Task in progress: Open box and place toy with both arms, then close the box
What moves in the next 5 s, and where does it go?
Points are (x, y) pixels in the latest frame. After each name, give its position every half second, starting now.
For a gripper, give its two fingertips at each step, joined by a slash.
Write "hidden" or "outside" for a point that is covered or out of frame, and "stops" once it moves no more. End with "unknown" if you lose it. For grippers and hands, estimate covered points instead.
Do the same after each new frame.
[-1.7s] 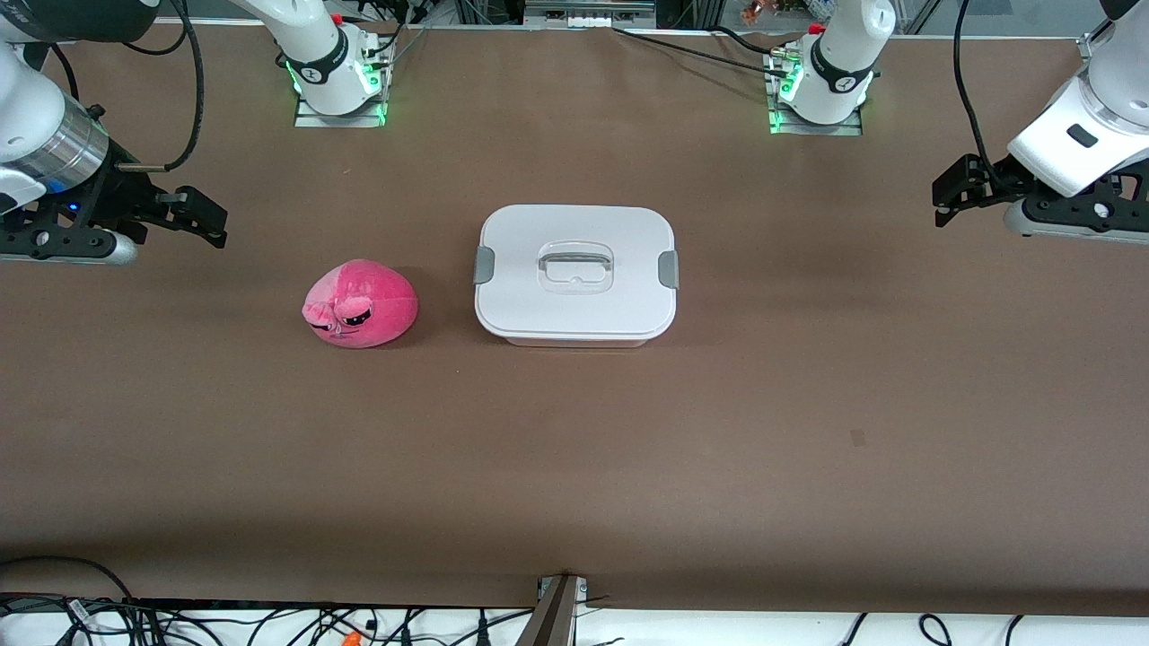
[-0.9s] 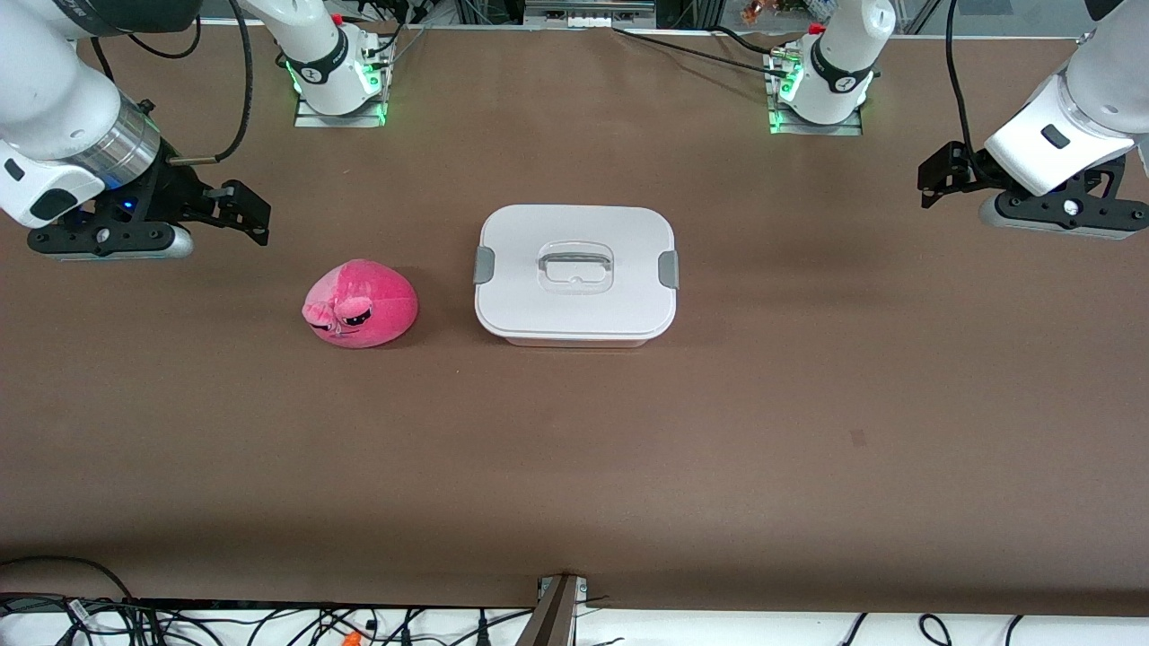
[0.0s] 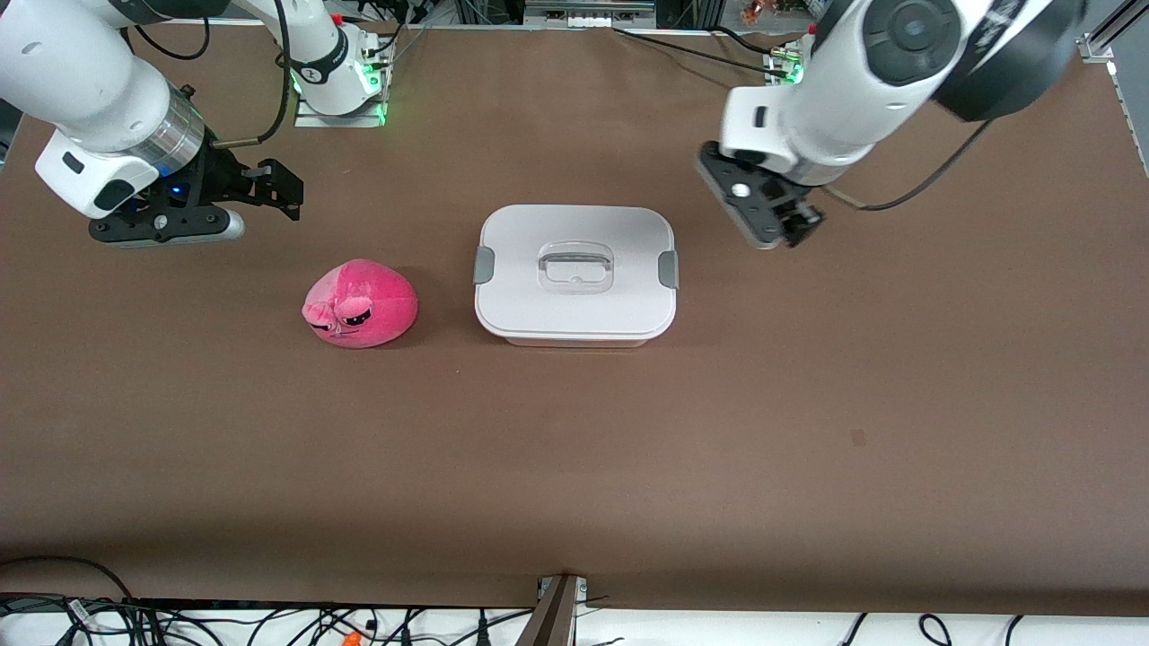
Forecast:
white lid with grey handle: (576, 271) (576, 271) (576, 271) (576, 271) (576, 271) (608, 251) (727, 250) (879, 285) (942, 308) stops
pink plush toy: (361, 303) (361, 303) (361, 303) (361, 303) (361, 303) (361, 303) (361, 303) (361, 303) (362, 303) (363, 307) (412, 298)
robot's left gripper: (730, 180)/(769, 233) (614, 205)/(626, 261) (582, 220)/(589, 267) (584, 239)/(588, 281) (584, 261)/(584, 270) (591, 250)/(591, 254) (719, 215)/(721, 219) (887, 277)/(888, 281) (964, 308)/(965, 313) (956, 313)/(958, 317) (956, 313)/(957, 318)
robot's right gripper: (222, 220)/(293, 215) (218, 222)/(289, 217) (222, 224)/(292, 219) (224, 225)/(293, 220) (223, 254)/(290, 252) (266, 282)/(325, 276) (294, 282)/(346, 276) (309, 294)/(359, 288) (334, 296)/(355, 293) (338, 302)/(343, 299) (392, 283)/(396, 280)

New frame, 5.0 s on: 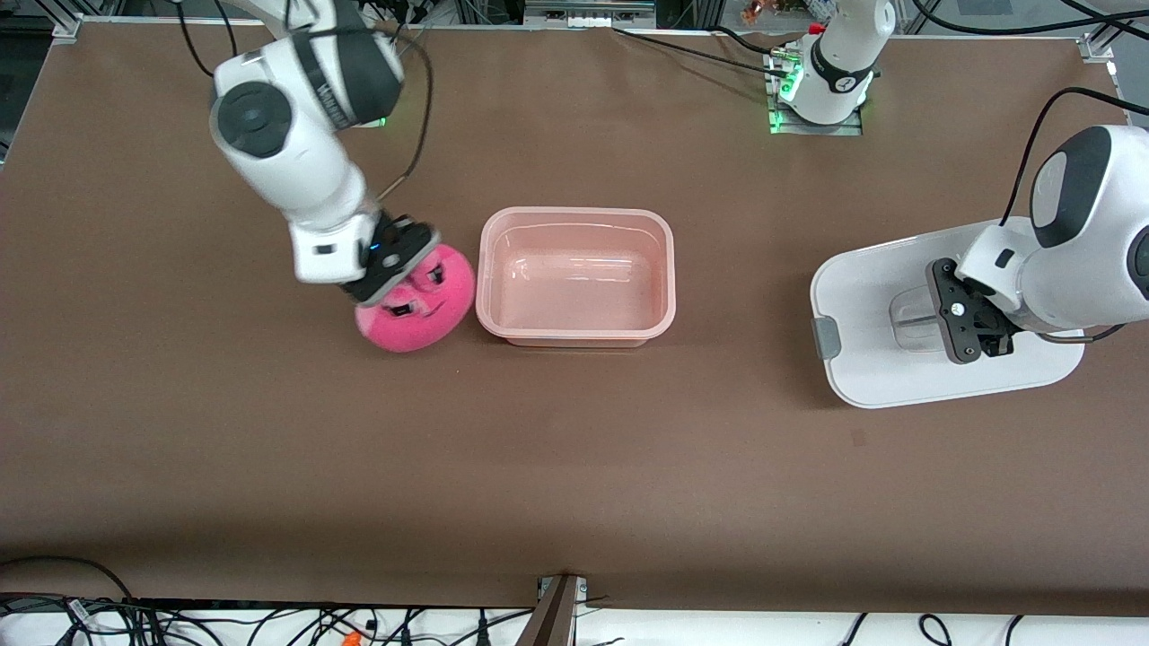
white lid with grey handle: (946, 312) (946, 312) (946, 312) (943, 312) (941, 312) (941, 312) (930, 313) (898, 309) (764, 279) (622, 255) (593, 264)
pink plush toy: (415, 298) (501, 262) (527, 253) (543, 280) (560, 287) (573, 288) (583, 286) (591, 284) (591, 284) hidden hidden
robot's left gripper: (956, 313)/(957, 318) (956, 313)/(957, 318) (955, 313)/(957, 318) (952, 313)/(954, 318) (951, 314)/(952, 318) (951, 314)/(952, 319) (950, 315)/(951, 319) (909, 310)/(910, 315) (780, 277)/(780, 282) (632, 244)/(632, 249) (596, 252)/(596, 256)
robot's right gripper: (397, 282)/(401, 278) (504, 237)/(506, 232) (528, 235)/(529, 231) (546, 267)/(547, 263) (563, 281)/(566, 271) (581, 286)/(599, 247) (436, 316)/(486, 272) (232, 246)/(300, 213) (156, 175)/(232, 164) (145, 174)/(223, 166) (148, 186)/(224, 178)

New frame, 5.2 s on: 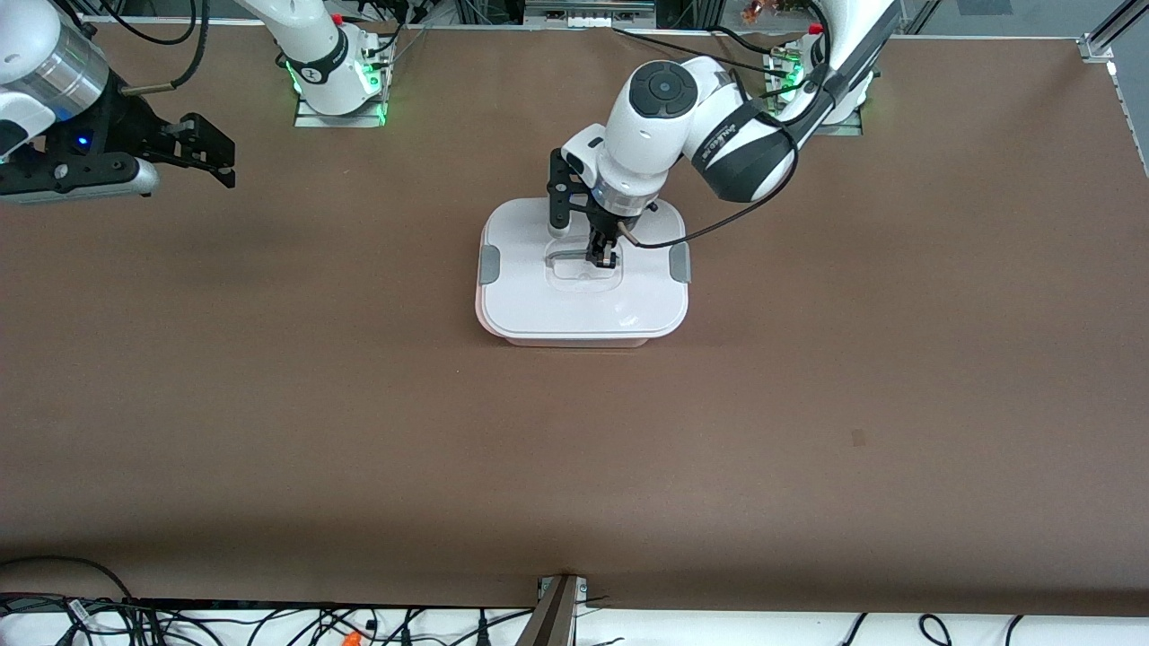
robot's left gripper: (592, 256)/(592, 259) (588, 258)/(588, 261) (589, 261)/(589, 265) (589, 261)/(589, 265) (586, 261)/(586, 265) (584, 262)/(585, 266) (588, 254)/(590, 277) (646, 207)/(667, 258) (780, 209)/(835, 254) (886, 243)/(963, 272) (937, 239)/(1014, 243)

